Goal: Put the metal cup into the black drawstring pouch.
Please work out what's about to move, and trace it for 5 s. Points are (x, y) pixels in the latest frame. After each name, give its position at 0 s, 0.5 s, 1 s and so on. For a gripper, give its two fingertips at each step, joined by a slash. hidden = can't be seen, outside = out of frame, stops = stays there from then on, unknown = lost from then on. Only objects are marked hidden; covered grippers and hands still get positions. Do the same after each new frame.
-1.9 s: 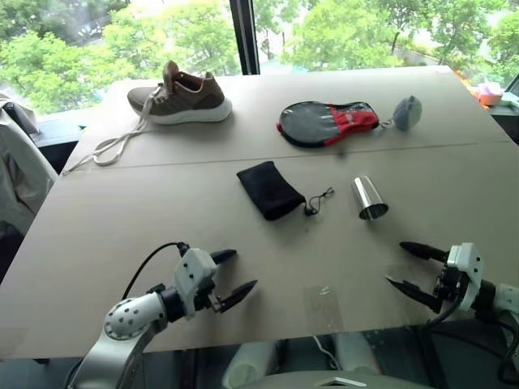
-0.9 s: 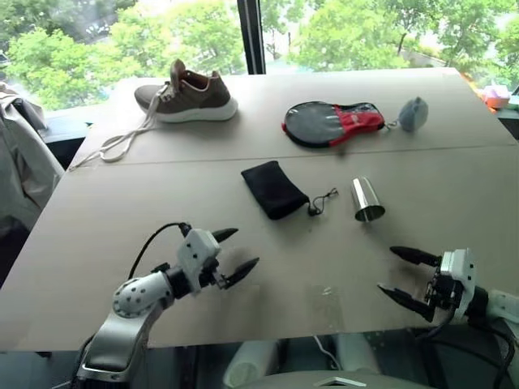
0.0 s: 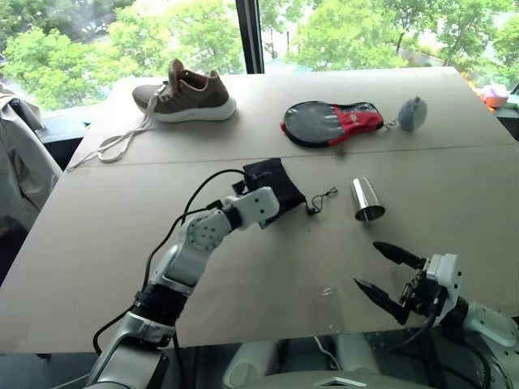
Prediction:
black drawstring pouch: (273, 188) (271, 177) (268, 174) (270, 173) (268, 174) (272, 168) (279, 156) (281, 149) (284, 150) (282, 157) (280, 156)
metal cup: (367, 199) (367, 199) (367, 199) (365, 198) (363, 197) (345, 191) (316, 180) (299, 169) (304, 173) (307, 174) (304, 182)
left gripper: (265, 177)/(283, 202) (265, 174)/(274, 186) (266, 177)/(270, 183) (259, 166)/(262, 171) (255, 162)/(258, 166) (264, 166)/(267, 171) (279, 171)/(282, 176) (287, 170)/(290, 175) (281, 158)/(284, 163) (276, 153)/(279, 158) (284, 159)/(288, 164)
right gripper: (373, 243)/(354, 278) (372, 241)/(352, 276) (376, 228)/(353, 263) (398, 199)/(367, 222) (384, 195)/(373, 205) (362, 188)/(357, 195) (334, 175)/(328, 183) (319, 164)/(314, 172) (323, 167)/(319, 177) (327, 168)/(323, 181) (322, 175)/(317, 185)

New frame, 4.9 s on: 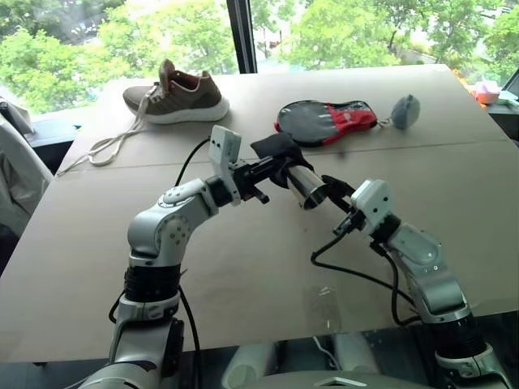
black drawstring pouch: (282, 158) (272, 147) (289, 143) (297, 137) (303, 133) (322, 141) (324, 168) (307, 171) (307, 173) (282, 189) (277, 192)
metal cup: (305, 184) (300, 172) (311, 159) (317, 152) hidden hidden hidden hidden hidden hidden hidden
left gripper: (281, 157)/(285, 161) (292, 168)/(296, 173) (307, 166)/(311, 172) (318, 161)/(322, 166) (322, 160)/(326, 165) (332, 161)/(335, 166) (299, 148)/(303, 152) (302, 148)/(307, 153) (300, 148)/(304, 154) (264, 176)/(266, 181) (244, 173)/(260, 200)
right gripper: (322, 176)/(318, 186) (320, 170)/(315, 178) (329, 154)/(324, 161) (337, 141)/(331, 148) (337, 135)/(332, 143) (342, 135)/(337, 143) (322, 166)/(317, 173) (345, 169)/(324, 180) (352, 189)/(333, 211) (349, 194)/(334, 221) (311, 191)/(302, 220)

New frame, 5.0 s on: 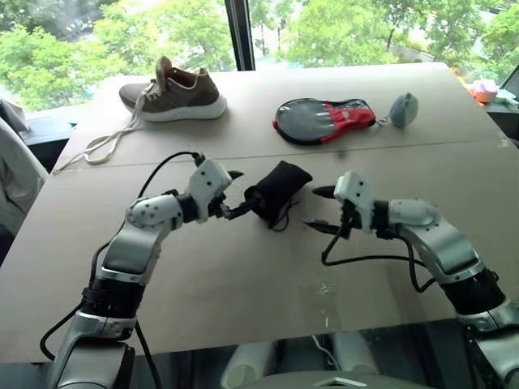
black drawstring pouch: (277, 192) (267, 192) (259, 192) (258, 191) (257, 190) (261, 176) (265, 162) (267, 154) (267, 154) (269, 157) (270, 160)
left gripper: (244, 173)/(260, 200) (224, 163)/(243, 193) (203, 180)/(217, 215) (204, 200)/(214, 238) (206, 216)/(212, 255) (234, 170)/(245, 202) (262, 123)/(277, 149) (280, 98)/(294, 115) (281, 107)/(288, 114) (280, 106)/(289, 117) (280, 107)/(289, 121)
right gripper: (311, 191)/(302, 220) (292, 193)/(287, 223) (276, 197)/(274, 226) (268, 203)/(266, 219) (272, 211)/(270, 216) (268, 156)/(267, 161) (265, 100)/(264, 107) (261, 66)/(260, 75) (260, 65)/(259, 75) (260, 64)/(259, 74) (269, 45)/(268, 52)

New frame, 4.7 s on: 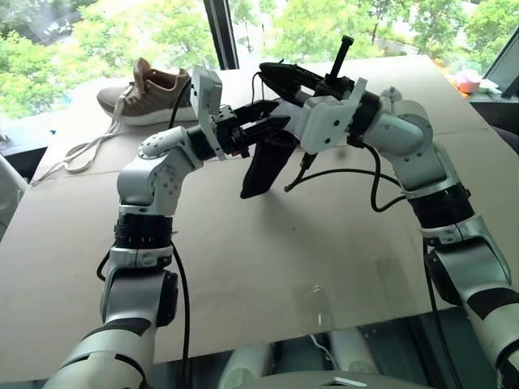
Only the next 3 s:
black drawstring pouch: (270, 159) (269, 161) (268, 164) (265, 168) (260, 169) (242, 179) (266, 211)
left gripper: (280, 102)/(291, 118) (280, 110)/(288, 122) (281, 118)/(285, 126) (280, 125)/(284, 133) (277, 126)/(282, 133) (258, 155)/(263, 167) (244, 209)/(255, 238)
right gripper: (260, 64)/(259, 74) (275, 32)/(273, 37) (289, 0)/(287, 0) outside outside (339, 123)/(336, 134) (367, 194)/(357, 227)

